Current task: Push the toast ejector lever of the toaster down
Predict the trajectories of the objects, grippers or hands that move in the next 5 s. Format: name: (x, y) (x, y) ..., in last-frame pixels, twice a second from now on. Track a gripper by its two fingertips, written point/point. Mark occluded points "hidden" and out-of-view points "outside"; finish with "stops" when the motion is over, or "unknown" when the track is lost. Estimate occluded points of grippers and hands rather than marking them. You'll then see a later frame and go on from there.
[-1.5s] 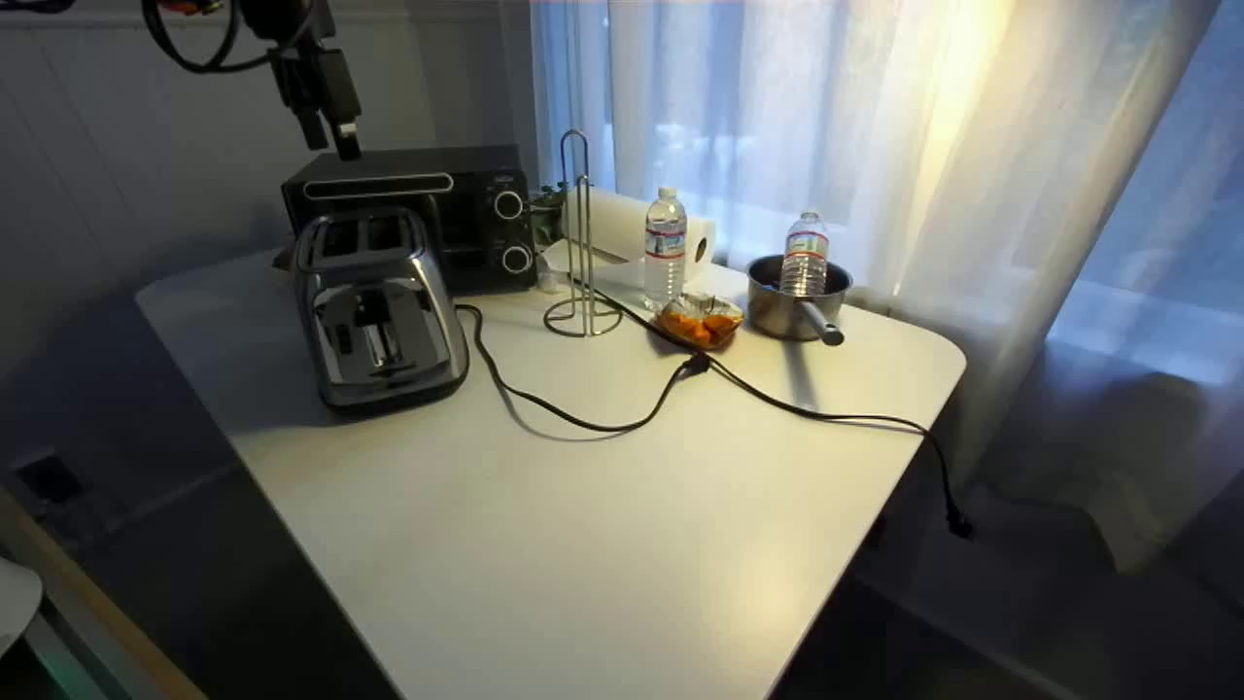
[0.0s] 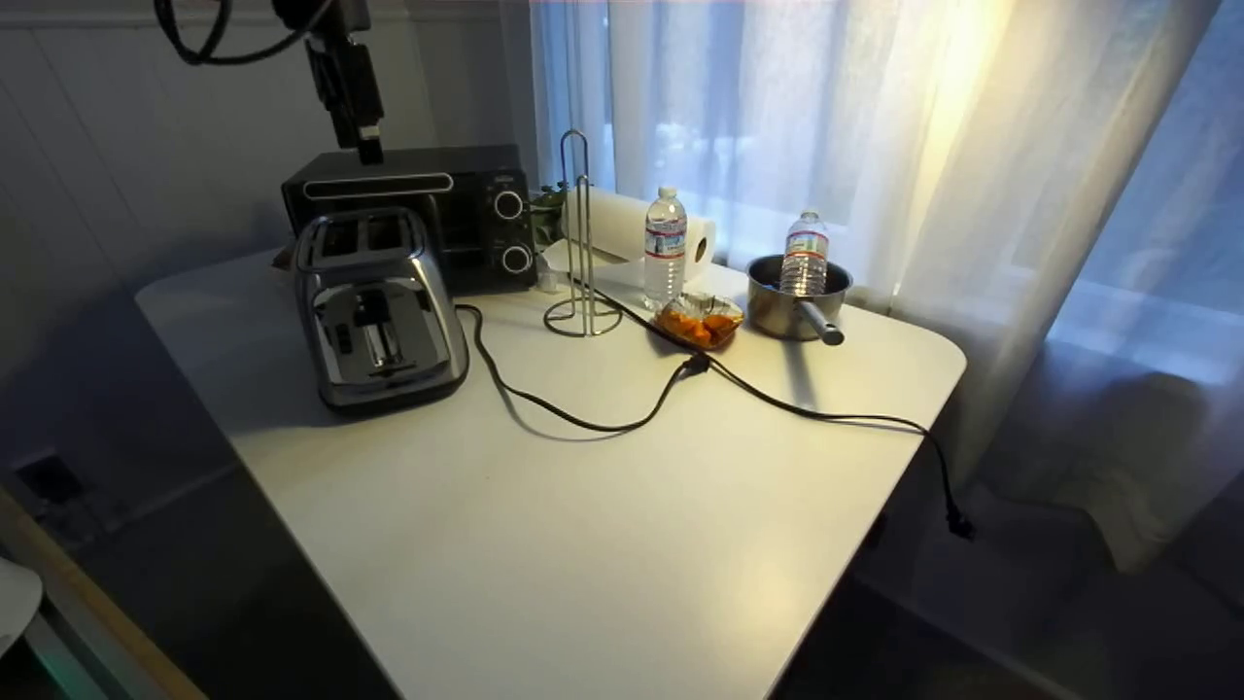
black toaster lever: (371, 311) (371, 311) (371, 311) (371, 311) (371, 311) (371, 311) (371, 311) (371, 311) (372, 316) (375, 328) (379, 340)
gripper: (374, 164)/(353, 150) (335, 173)/(322, 155) (308, 193)/(301, 172) (322, 203)/(314, 182) (343, 249)/(342, 226) (343, 292)/(342, 283) (353, 301)/(353, 300) (364, 303)/(364, 303) (374, 314)/(374, 314) (377, 337)/(377, 337) (379, 343)/(379, 343)

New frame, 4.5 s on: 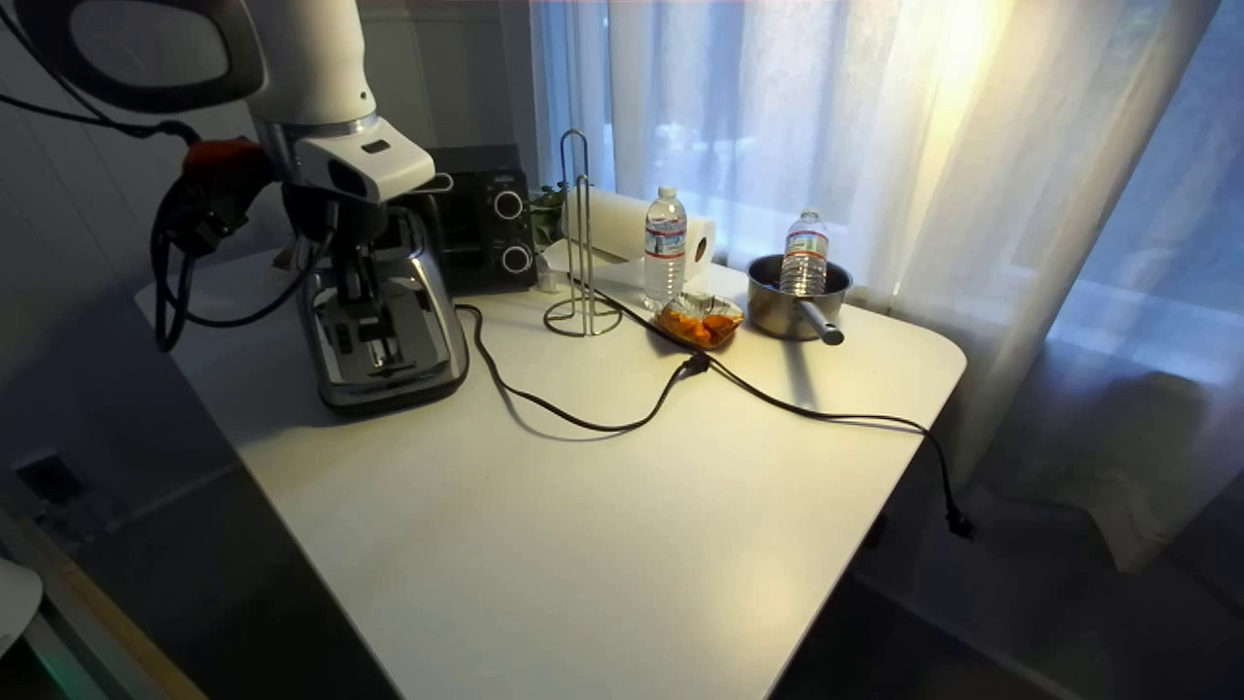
black toaster lever: (375, 327) (379, 339) (381, 354) (383, 356) (383, 358) hidden hidden hidden hidden (371, 311) (371, 311)
gripper: (376, 337)/(376, 336) (379, 343)/(379, 342) (375, 360)/(375, 359) (378, 362)/(378, 362) (375, 401)/(375, 401) (390, 396)/(390, 395) (397, 403)/(397, 403) (405, 431)/(405, 431) (427, 415)/(427, 415) (418, 348)/(417, 347) (359, 228)/(349, 211)

